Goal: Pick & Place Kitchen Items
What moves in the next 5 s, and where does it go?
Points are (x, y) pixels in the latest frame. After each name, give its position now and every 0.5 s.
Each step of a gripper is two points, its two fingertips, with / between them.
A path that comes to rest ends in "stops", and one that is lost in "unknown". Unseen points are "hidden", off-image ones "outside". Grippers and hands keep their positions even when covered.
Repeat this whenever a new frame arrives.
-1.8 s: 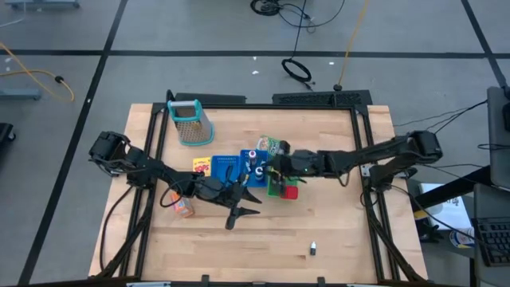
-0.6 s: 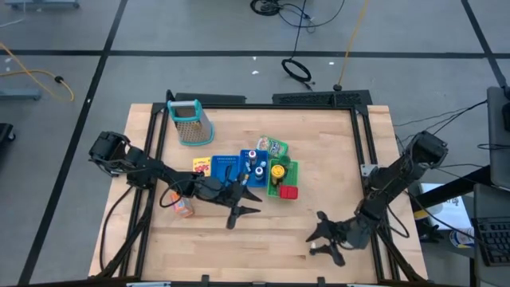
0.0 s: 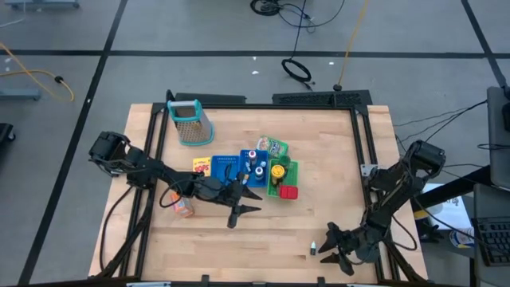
robot's right gripper: (320, 262)/(318, 253) (315, 265)/(314, 256) (307, 259)/(306, 250) (300, 254)/(298, 245) (300, 245)/(299, 236) (304, 233)/(305, 225) (307, 234)/(308, 225) (314, 236)/(314, 228) (314, 234)/(314, 226) (313, 232)/(313, 228) (307, 231)/(307, 230)

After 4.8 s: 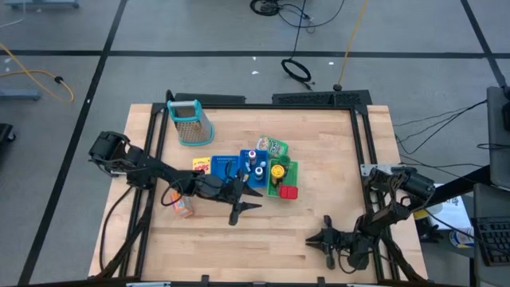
robot's left gripper: (263, 197)/(262, 206) (263, 197)/(262, 206) (263, 199)/(261, 209) (256, 213)/(253, 223) (249, 225)/(245, 235) (247, 228)/(242, 238) (245, 229)/(241, 239) (247, 226)/(242, 236) (246, 207)/(245, 217) stops
robot's right gripper: (311, 232)/(311, 229) (297, 228)/(297, 227) (278, 229)/(278, 228) (272, 213)/(272, 212) (254, 191)/(254, 190) (240, 165)/(240, 164) (229, 156)/(229, 155) (229, 157)/(230, 153) (230, 156)/(230, 152) (245, 130)/(246, 127) (271, 125)/(273, 123)

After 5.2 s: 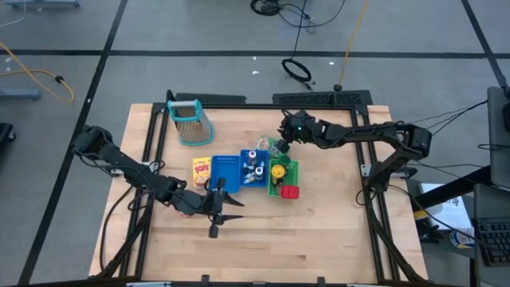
robot's right gripper: (277, 130)/(279, 128) (284, 130)/(285, 128) (287, 139)/(289, 137) (285, 151)/(286, 149) (280, 152)/(281, 150) (276, 146)/(278, 143) (274, 142)/(275, 140) (275, 144)/(276, 141) (277, 146)/(278, 144) (282, 147)/(283, 145) (291, 149)/(291, 148)

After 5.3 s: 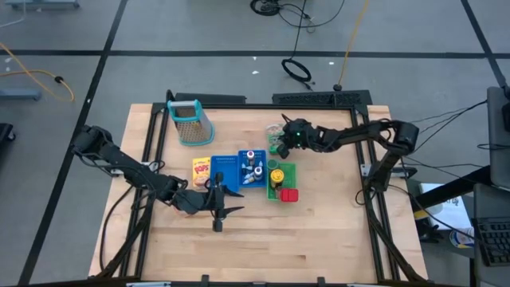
green cereal box: (276, 139) (284, 139) (290, 139) (291, 139) (291, 139) (291, 139) (290, 140) (290, 141) (288, 140) (284, 141) (282, 140)
robot's right gripper: (293, 148)/(293, 148) (293, 139)/(293, 139) (294, 136)/(294, 136) (296, 135)/(299, 133) (296, 139)/(302, 134) (295, 140)/(303, 134) (296, 143)/(304, 139) (293, 143)/(301, 140) (293, 147)/(301, 144) (292, 148)/(295, 147) (291, 145)/(291, 145)

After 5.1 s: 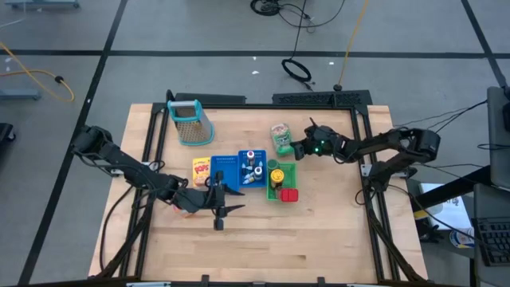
green cereal box: (282, 140) (280, 139) (277, 142) (273, 149) (270, 153) (268, 155) (266, 158) (261, 151) (250, 154) (238, 165) (230, 174)
robot's left gripper: (245, 195)/(245, 205) (246, 186)/(247, 196) (246, 166)/(246, 172) (248, 157)/(247, 161) (262, 156)/(260, 162) (269, 151)/(265, 156) (265, 154)/(264, 156) (259, 148)/(259, 151) (241, 147)/(244, 151) (227, 161)/(230, 166) (221, 172)/(223, 177)
robot's right gripper: (290, 144)/(290, 144) (289, 138)/(289, 138) (287, 146)/(287, 146) (283, 152)/(283, 152) (281, 157)/(281, 157) (281, 162)/(281, 162) (281, 161)/(281, 160) (282, 161)/(282, 154) (284, 157)/(284, 151) stops

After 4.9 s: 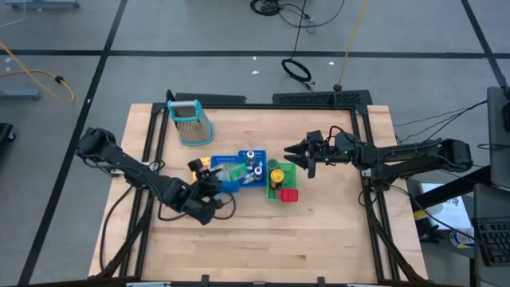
green cereal box: (230, 172) (229, 180) (227, 180) (226, 179) (226, 179) (226, 179) (226, 182) stops
robot's left gripper: (222, 170)/(224, 175) (222, 179)/(224, 185) (223, 178)/(224, 183) (223, 179)/(224, 184) (223, 178)/(224, 184) (223, 177)/(225, 187) (226, 174)/(227, 186) (226, 173)/(227, 186) (228, 173)/(229, 186) (238, 178)/(239, 188) (239, 182)/(239, 186)

